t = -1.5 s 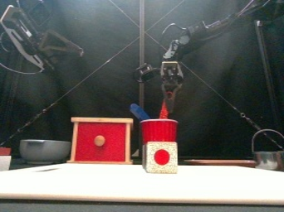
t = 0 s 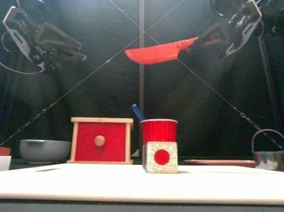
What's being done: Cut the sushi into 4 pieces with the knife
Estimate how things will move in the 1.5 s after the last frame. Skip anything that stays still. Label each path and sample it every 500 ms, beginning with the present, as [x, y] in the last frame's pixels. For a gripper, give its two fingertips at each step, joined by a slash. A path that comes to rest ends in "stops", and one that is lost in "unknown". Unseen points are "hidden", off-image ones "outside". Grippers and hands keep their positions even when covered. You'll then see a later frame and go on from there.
red plastic knife: [168, 50] [153, 73] [150, 71] [149, 75]
left gripper: [81, 47]/[85, 58] [102, 39]/[108, 61] [121, 67]/[122, 87] [123, 74]/[123, 80]
right gripper: [188, 50]/[189, 46] [177, 71]/[178, 67] [173, 67]/[175, 64] [172, 72]/[174, 68]

